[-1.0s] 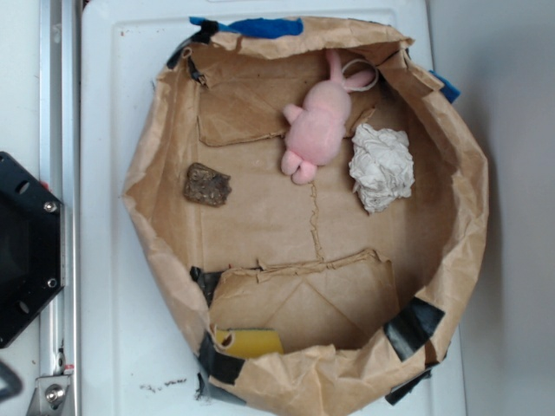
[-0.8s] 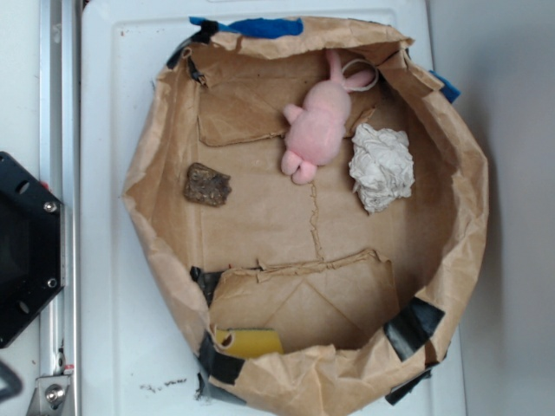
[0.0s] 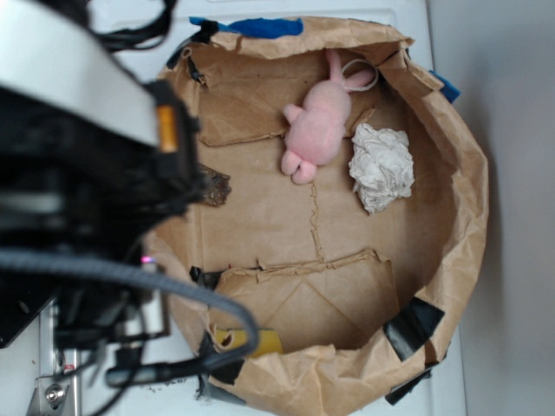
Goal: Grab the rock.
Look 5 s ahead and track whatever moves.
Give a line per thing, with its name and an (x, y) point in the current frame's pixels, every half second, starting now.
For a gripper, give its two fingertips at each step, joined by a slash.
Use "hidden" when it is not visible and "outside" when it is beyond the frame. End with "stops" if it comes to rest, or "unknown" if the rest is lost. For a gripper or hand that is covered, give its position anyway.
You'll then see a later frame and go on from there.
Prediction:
robot's right gripper: (137, 162)/(145, 301) (289, 140)/(276, 244) (297, 143)/(279, 236) (298, 144)/(279, 237) (289, 162)/(270, 241) (250, 173)/(227, 252) (203, 177)/(182, 256) (175, 178)/(157, 255) (210, 152)/(203, 229) (208, 149)/(200, 227) (205, 149)/(196, 226)

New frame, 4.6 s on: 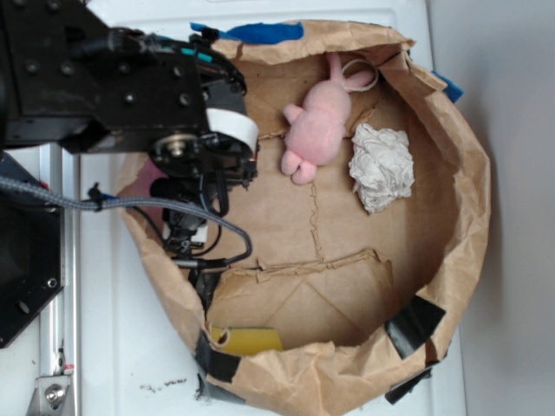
robot's right gripper: (206, 150)/(198, 228) (207, 148)/(198, 225) (227, 147)/(220, 223) (245, 150)/(237, 223) (239, 155)/(228, 227) (226, 161)/(212, 233) (234, 160)/(218, 230) (238, 166)/(224, 226) (223, 169)/(210, 227) (198, 174)/(188, 231) (234, 166)/(225, 231)

